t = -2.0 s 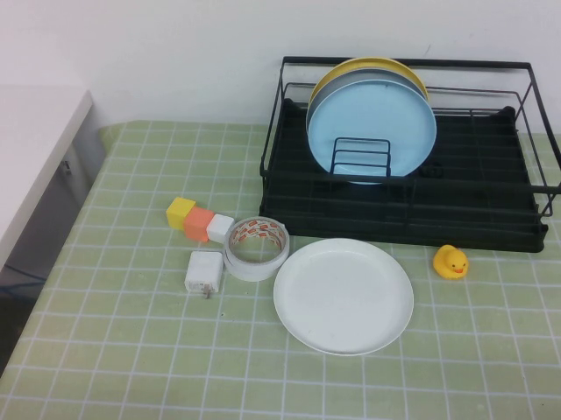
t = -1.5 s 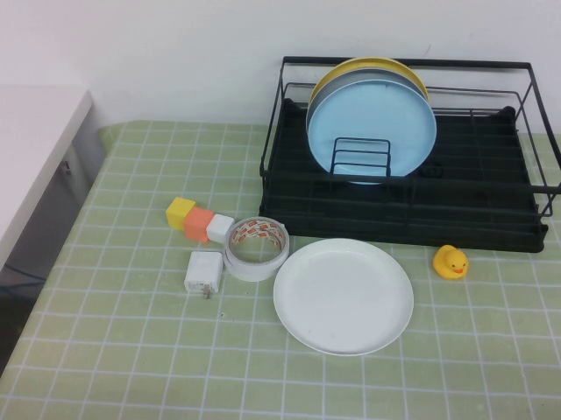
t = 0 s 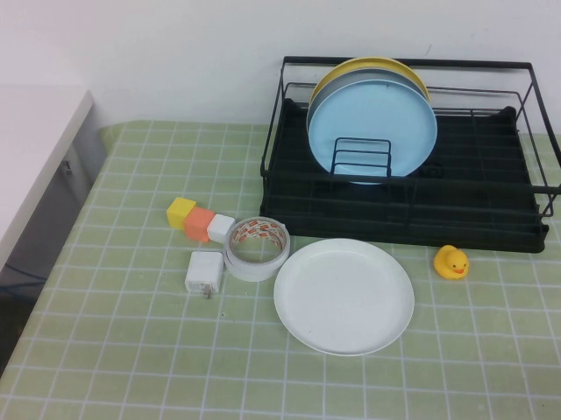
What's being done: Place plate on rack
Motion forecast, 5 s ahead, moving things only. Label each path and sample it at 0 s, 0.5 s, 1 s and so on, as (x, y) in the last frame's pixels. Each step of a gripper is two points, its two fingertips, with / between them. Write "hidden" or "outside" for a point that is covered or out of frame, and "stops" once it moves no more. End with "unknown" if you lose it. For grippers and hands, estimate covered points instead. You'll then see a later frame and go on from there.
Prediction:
white plate: (344, 297) (344, 297) (344, 297) (344, 297) (344, 297) (370, 271) (397, 245) (394, 238) (384, 236) (382, 188) (384, 109)
robot's left gripper: outside (80, 274)/(80, 274) (243, 286)/(256, 288) (266, 294)/(294, 294) (277, 302)/(299, 300) (288, 305)/(289, 305) (323, 248)/(323, 248) (309, 218)/(310, 218) (296, 214)/(296, 214) (252, 193)/(283, 200) (222, 269)/(223, 269)
robot's right gripper: outside outside outside outside outside outside outside (533, 222)/outside (407, 244)/(421, 231) (408, 205)/(413, 197) (417, 96)/(419, 86)

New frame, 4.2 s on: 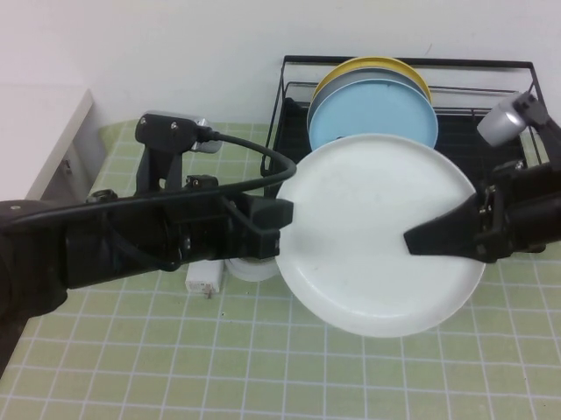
white plate: (380, 235) (383, 156) (385, 77) (379, 97) (373, 116) (368, 143) stops
robot's left gripper: (289, 211)/(291, 212) (220, 185)/(247, 186) (228, 303)/(229, 303) (233, 343)/(233, 343) (232, 342)/(232, 342) (231, 351)/(231, 351) (173, 356)/(173, 356) (80, 413)/(80, 413) (60, 402)/(60, 402) stops
robot's right gripper: (405, 243)/(410, 237) (415, 155)/(419, 145) (409, 70)/(410, 60) (396, 82)/(398, 72) (392, 106)/(394, 97) (388, 106)/(398, 84) (443, 37)/(451, 29) outside outside (493, 78)/(494, 77) (479, 269)/(480, 268)

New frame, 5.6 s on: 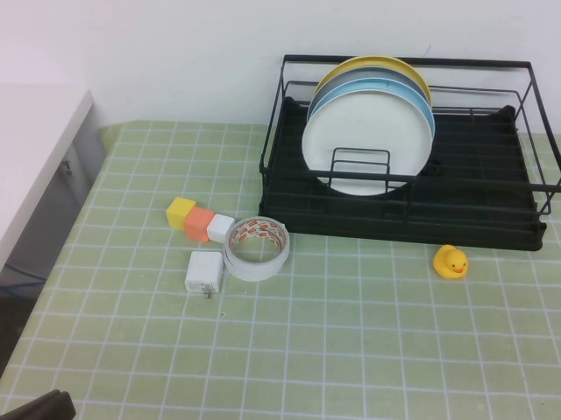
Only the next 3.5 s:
robot's left gripper: (60, 402)/(60, 402) (60, 402)/(60, 402) (60, 402)/(60, 402) (65, 411)/(65, 411) (66, 414)/(66, 414) outside stops

